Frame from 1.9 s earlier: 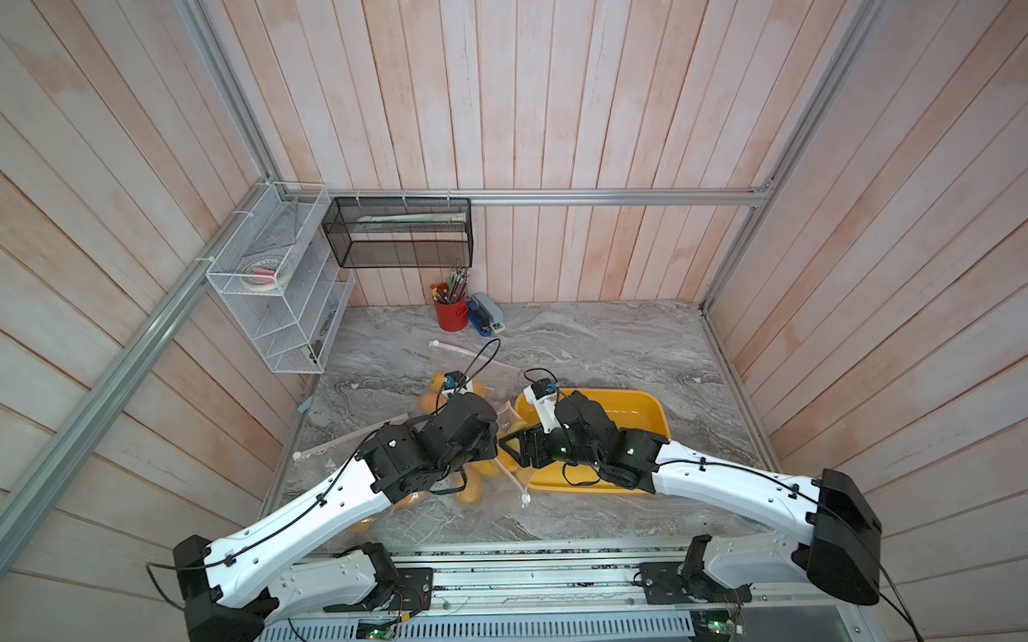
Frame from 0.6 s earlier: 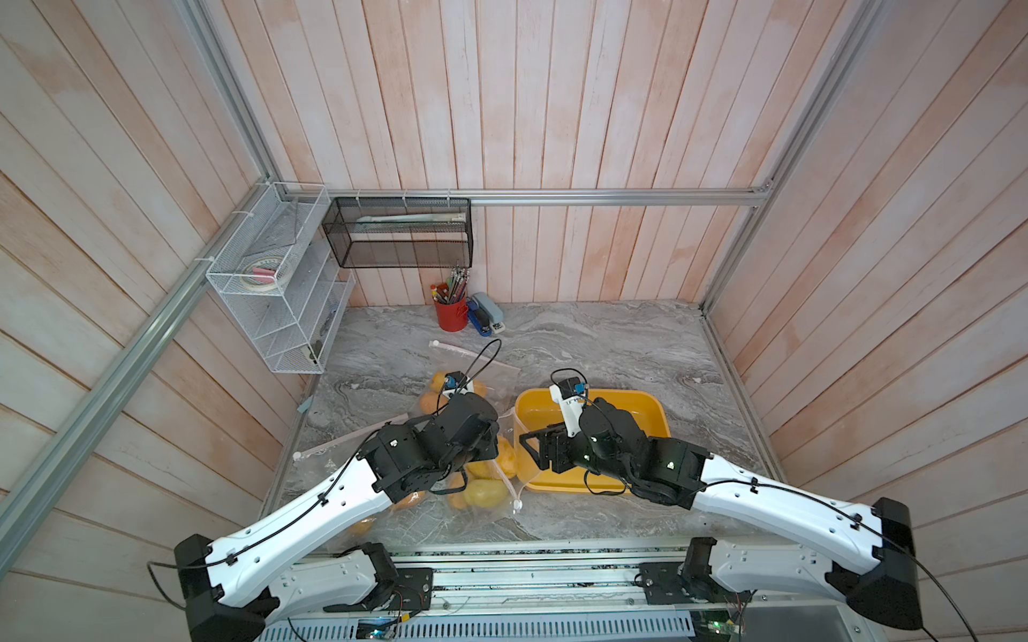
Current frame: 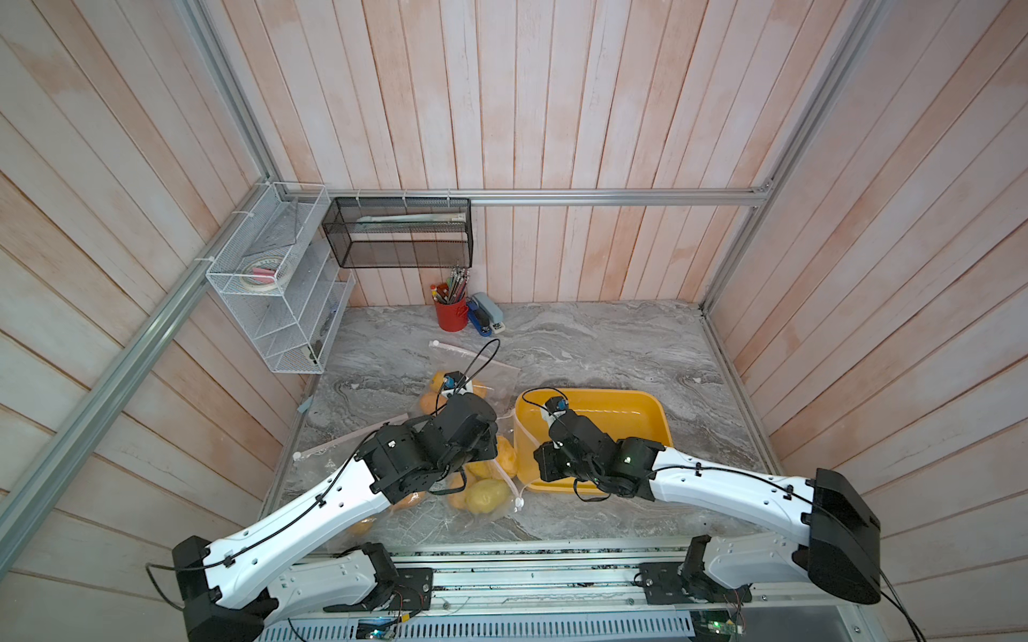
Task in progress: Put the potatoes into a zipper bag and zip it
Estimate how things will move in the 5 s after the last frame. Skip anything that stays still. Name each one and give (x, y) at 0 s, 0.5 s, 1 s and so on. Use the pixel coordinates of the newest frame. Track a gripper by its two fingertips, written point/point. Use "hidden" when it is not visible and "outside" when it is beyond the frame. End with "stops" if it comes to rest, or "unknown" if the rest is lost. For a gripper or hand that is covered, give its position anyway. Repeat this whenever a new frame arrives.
clear zipper bag of potatoes: (487, 465) (497, 454) (494, 450) (491, 447) (490, 446) (490, 446) (489, 446) (487, 445) (488, 444) (488, 443) (491, 454)
robot's left gripper: (486, 430)/(487, 430) (482, 428)/(482, 428) (471, 425)/(471, 425) (465, 423)/(465, 422) (458, 422)/(458, 422) (457, 422)/(458, 422) (457, 422)/(457, 421) (457, 421)/(457, 421) (456, 421)/(457, 421) (448, 430)/(471, 420) (487, 449)/(515, 446)
robot's right gripper: (535, 454)/(538, 453) (517, 421)/(518, 421) (500, 416)/(511, 413) (546, 430)/(571, 414) (530, 466)/(543, 444) (502, 496)/(515, 461) (489, 497)/(502, 463) (485, 482)/(491, 470) (497, 473)/(497, 472) stops

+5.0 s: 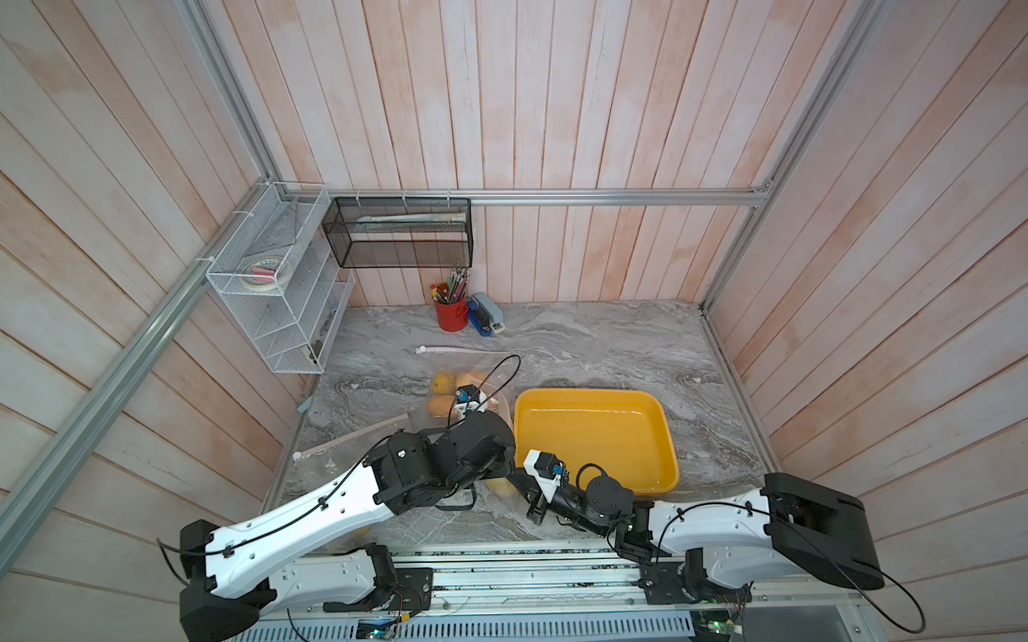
robot's left gripper: (487, 449)/(515, 446) (496, 454)/(520, 451) (502, 453)/(513, 452) (504, 452)/(508, 451) (482, 433)/(486, 432) (481, 431)/(484, 430) (479, 427)/(482, 426) (481, 428)/(484, 427) (484, 426)/(488, 425) (473, 414)/(476, 413) (434, 399)/(438, 398)
robot's right gripper: (501, 470)/(501, 469) (501, 468)/(502, 468) (501, 467)/(502, 467) (501, 467)/(501, 466) (497, 475)/(498, 475) (479, 470)/(500, 444) (477, 451)/(498, 431) (476, 440)/(490, 426) (486, 436)/(487, 436) (496, 450)/(497, 450) (507, 455)/(508, 454)

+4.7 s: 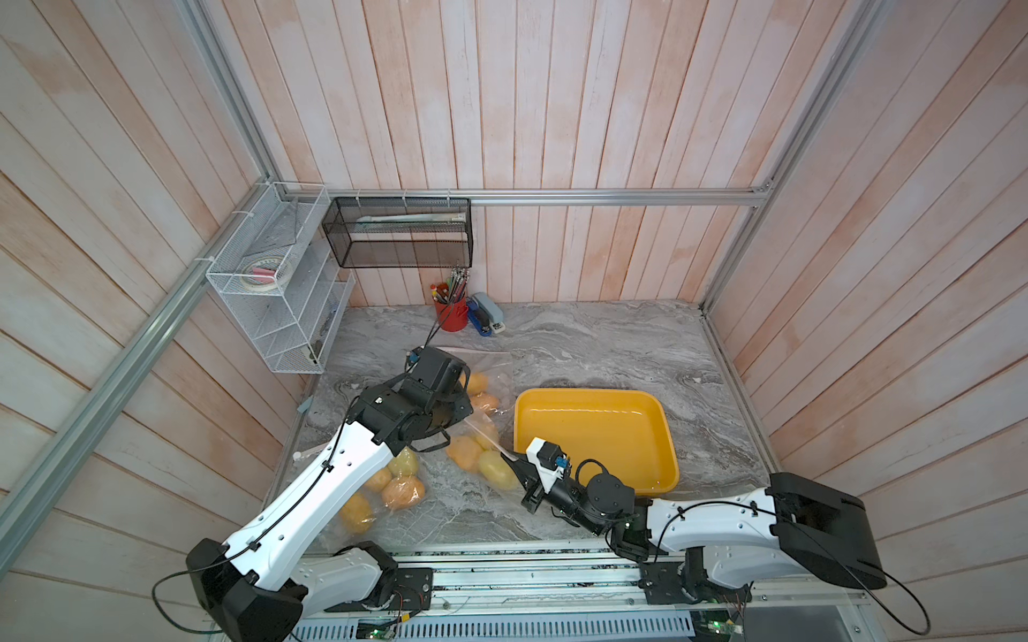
clear zipper bag of potatoes: (482, 453) (474, 448) (467, 443) (464, 435) (469, 423) stops
robot's left gripper: (456, 406)/(459, 404) (421, 399)/(423, 397) (403, 400)/(406, 398) (410, 392)/(412, 390) (410, 376)/(443, 354) (382, 367)/(420, 349) (338, 406)/(381, 387) (343, 402)/(385, 385) (358, 398)/(398, 387) (366, 392)/(407, 384) (367, 392)/(407, 384)
robot's right gripper: (501, 454)/(502, 453) (508, 455)/(509, 454) (494, 439)/(495, 439) (493, 408)/(494, 407) (497, 386)/(519, 377) (625, 314)/(666, 318) (685, 362)/(733, 374) (667, 385)/(710, 393) (656, 384)/(698, 388) stops

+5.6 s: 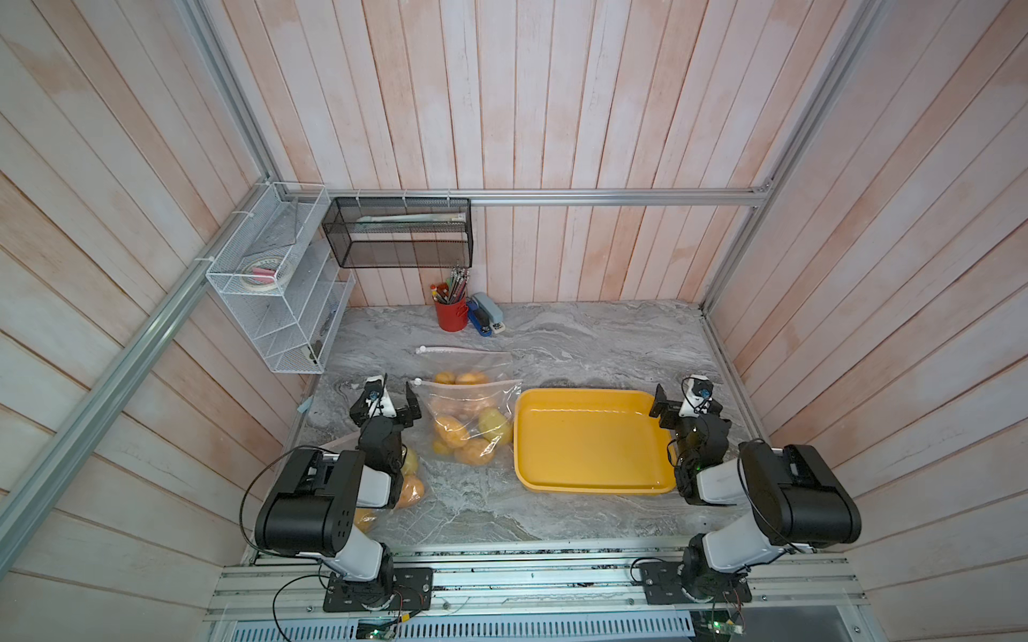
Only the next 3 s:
robot's right gripper: (659, 386)/(699, 392) (652, 405)/(693, 406) (666, 386)/(707, 395) (668, 386)/(709, 396) (668, 386)/(709, 396) (667, 405)/(709, 413) (662, 382)/(702, 389)

